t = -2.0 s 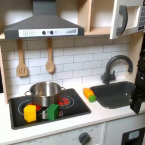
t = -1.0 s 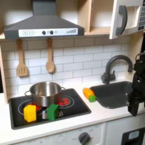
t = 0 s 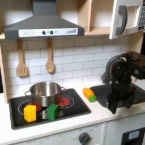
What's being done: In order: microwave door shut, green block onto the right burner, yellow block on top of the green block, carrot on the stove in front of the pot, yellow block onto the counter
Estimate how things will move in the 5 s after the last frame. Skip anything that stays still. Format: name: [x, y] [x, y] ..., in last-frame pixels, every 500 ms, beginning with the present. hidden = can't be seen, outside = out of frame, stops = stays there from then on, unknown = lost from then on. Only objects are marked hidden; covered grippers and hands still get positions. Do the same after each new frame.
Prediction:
gripper: [120, 107] [107, 98] [102, 88] [102, 86] [105, 86] [99, 82] [91, 77] [86, 73] [76, 69] [66, 62] [66, 58]

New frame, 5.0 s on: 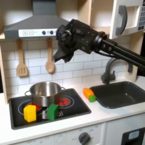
gripper: [66, 58] [65, 54] [59, 48] [61, 45] [60, 40] [57, 38] [56, 37] [54, 35] [54, 34] [54, 32] [53, 32]

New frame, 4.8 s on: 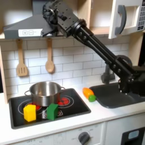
gripper: [53, 32] [54, 33] [54, 36] [64, 43] [74, 52] [83, 68] [93, 76] [101, 82] [116, 84] [119, 87] [117, 87]

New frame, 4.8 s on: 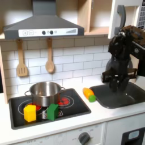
white microwave door: [127, 16] [127, 16] [127, 16] [127, 16] [127, 16] [127, 16] [127, 16] [127, 16] [127, 16] [125, 16] [123, 15]
gripper: [118, 87] [118, 86] [120, 85] [120, 87] [118, 84] [119, 81] [120, 80] [116, 75] [114, 73] [112, 72] [108, 70]

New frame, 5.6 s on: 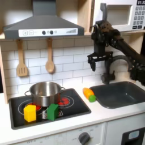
gripper: [99, 67] [94, 64] [95, 65] [98, 65] [102, 70] [107, 80] [107, 90] [107, 97] [106, 100] [107, 103] [106, 105]

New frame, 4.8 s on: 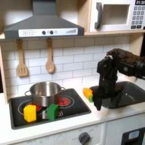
gripper: [106, 105] [99, 102] [87, 99] [75, 102] [69, 101] [71, 100] [69, 99] [56, 98] [53, 100] [52, 102] [53, 106]

